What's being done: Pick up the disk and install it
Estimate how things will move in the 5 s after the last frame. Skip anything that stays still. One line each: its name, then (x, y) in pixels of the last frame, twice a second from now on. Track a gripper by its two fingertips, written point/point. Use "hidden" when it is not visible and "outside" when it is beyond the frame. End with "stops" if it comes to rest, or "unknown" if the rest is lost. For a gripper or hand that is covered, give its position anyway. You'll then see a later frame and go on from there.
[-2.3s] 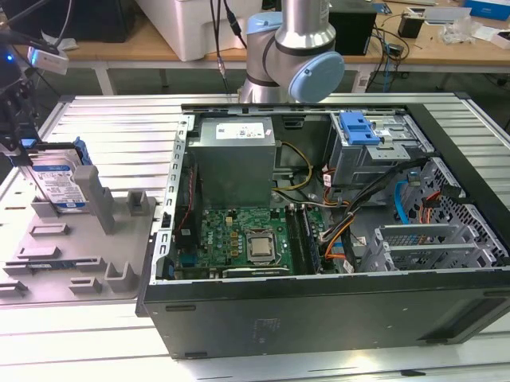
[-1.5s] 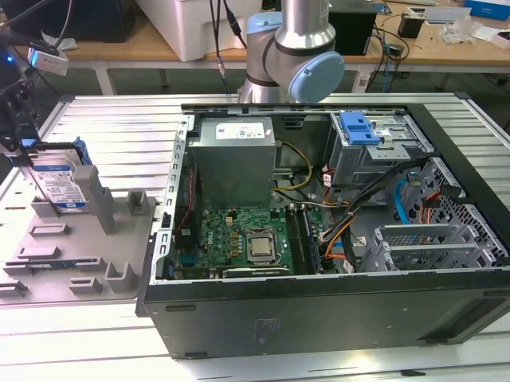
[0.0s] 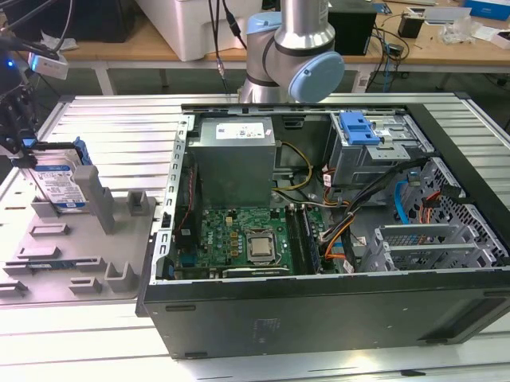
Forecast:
hard disk in blue caddy: (62, 179) (62, 179) (62, 179) (62, 179) (62, 179) (62, 178) (61, 177) (60, 175) (59, 173) (57, 170) (56, 168)
gripper: (35, 159)/(27, 172) (35, 159)/(27, 172) (35, 159)/(27, 172) (35, 160)/(27, 173) (35, 161)/(28, 172) (35, 161)/(28, 172) (34, 160)/(27, 171) (33, 159)/(26, 170) (31, 155)/(24, 166) (29, 153)/(22, 163) (27, 150)/(20, 161)

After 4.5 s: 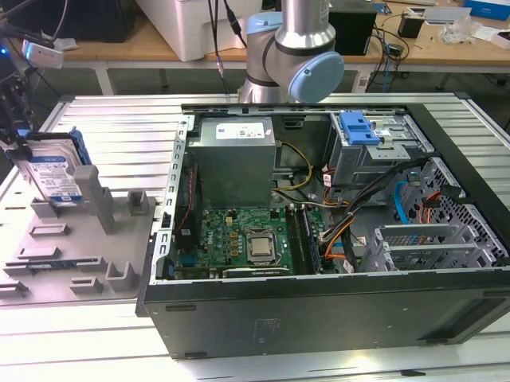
hard disk in blue caddy: (57, 170) (56, 168) (54, 165) (52, 162) (50, 159) (48, 156) (45, 152) (43, 148) (40, 144) (37, 139) (34, 133)
gripper: (29, 153)/(22, 163) (27, 150)/(20, 161) (26, 147)/(18, 158) (23, 144)/(16, 154) (21, 140)/(13, 151) (19, 136)/(10, 147) (16, 132)/(7, 143) (13, 128)/(4, 139) (9, 123)/(0, 133) (5, 116)/outside (1, 111)/outside

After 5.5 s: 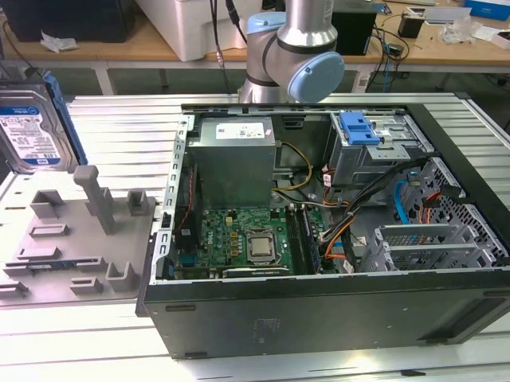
hard disk in blue caddy: (30, 127) (27, 122) (24, 116) (21, 111) (18, 104) (18, 100) (22, 97) (29, 93) (41, 90) (48, 85) (51, 80)
gripper: outside outside outside outside outside outside outside outside (3, 63)/outside (11, 59)/outside (11, 52)/outside

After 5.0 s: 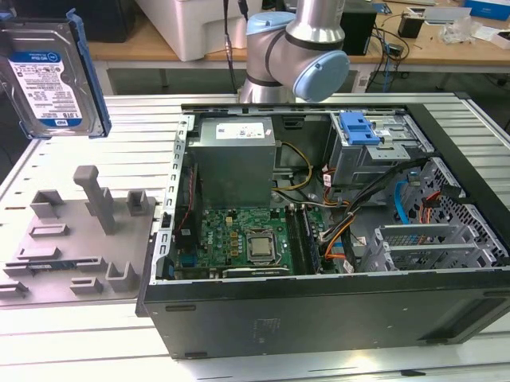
hard disk in blue caddy: (51, 80) (57, 80) (63, 80) (70, 82) (77, 83) (85, 84) (96, 85) (112, 86) (128, 87) (144, 88) (159, 89)
gripper: (11, 52)/outside (17, 49)/(5, 58) (22, 49)/(11, 58) (28, 50)/(17, 60) (36, 51)/(25, 60) (46, 51)/(35, 60) (58, 51)/(48, 61) (79, 53)/(70, 62) (95, 53)/(87, 63) (111, 54)/(104, 63) (128, 55)/(122, 64)

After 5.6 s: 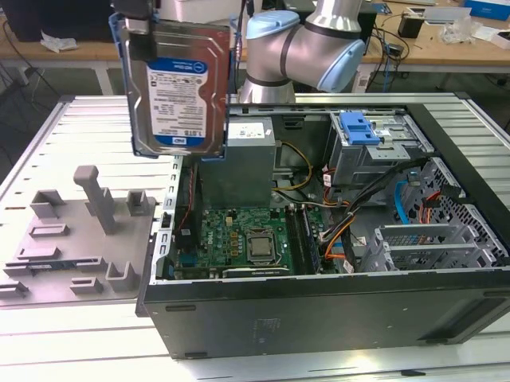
hard disk in blue caddy: (178, 90) (198, 92) (211, 94) (221, 96) (231, 96) (244, 97) (258, 97) (275, 98) (293, 99) (311, 101) (326, 102)
gripper: (150, 56)/(146, 65) (169, 58)/(166, 67) (184, 59)/(182, 69) (192, 61)/(191, 71) (202, 62)/(201, 72) (211, 62)/(210, 72) (226, 63)/(227, 73) (243, 64)/(244, 73) (260, 65)/(263, 74) (279, 65)/(283, 75) (297, 66)/(303, 76)

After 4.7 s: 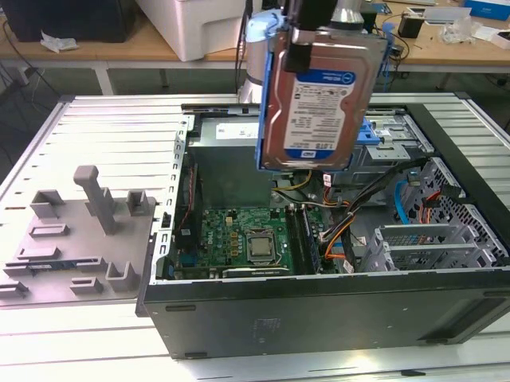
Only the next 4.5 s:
hard disk in blue caddy: (318, 101) (331, 102) (336, 103) (336, 103) (336, 103) (336, 103) (337, 103) (340, 103) (344, 103) (347, 104)
gripper: (286, 66)/(291, 76) (306, 67)/(313, 77) (308, 67)/(314, 77) (308, 67)/(314, 77) (308, 67)/(314, 77) (308, 67)/(314, 77) (308, 67)/(314, 77) (311, 69)/(317, 81) (315, 70)/(322, 83) (317, 71)/(324, 84)

